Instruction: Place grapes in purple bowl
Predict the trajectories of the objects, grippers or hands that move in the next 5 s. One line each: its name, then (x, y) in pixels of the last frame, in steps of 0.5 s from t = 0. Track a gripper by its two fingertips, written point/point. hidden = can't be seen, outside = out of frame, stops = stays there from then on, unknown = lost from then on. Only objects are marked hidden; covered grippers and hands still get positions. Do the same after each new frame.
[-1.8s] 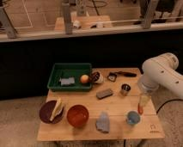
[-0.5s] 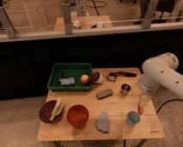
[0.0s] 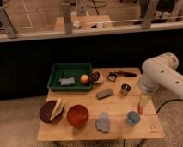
robot's right gripper: (142, 106)/(137, 85) (142, 106)/(137, 85) (132, 96)/(126, 77) (116, 89)/(110, 70) (116, 89)/(110, 70) (109, 86)/(104, 68) (100, 83)/(96, 67) (95, 83)/(91, 66) (93, 85)/(88, 69) (90, 83)/(87, 76) (89, 78)/(88, 77)

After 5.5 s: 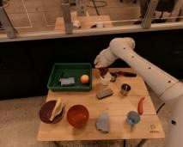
bunch of dark red grapes: (102, 70) (107, 60) (107, 60) (101, 60) (87, 64) (74, 77) (72, 82) (70, 83) (50, 87) (33, 94) (32, 95)
robot's right gripper: (95, 66)/(95, 65) (101, 54)/(101, 52) (101, 54)/(101, 52) (98, 53)/(98, 52) (82, 58)/(81, 56) (68, 71)/(67, 70) (63, 78)/(62, 77) (62, 78)/(61, 77) (42, 83)/(41, 82) (22, 95)/(20, 95) (20, 97)/(18, 97)

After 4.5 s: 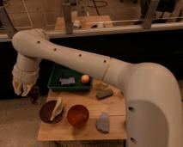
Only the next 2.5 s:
bunch of dark red grapes: (33, 94) (32, 95) (39, 105) (44, 114) (46, 114) (48, 115)
robot's right gripper: (22, 95)/(20, 95) (20, 97)/(18, 97) (27, 109)/(26, 108) (32, 115)/(30, 114) (37, 120)/(25, 118) (46, 125)/(27, 113)

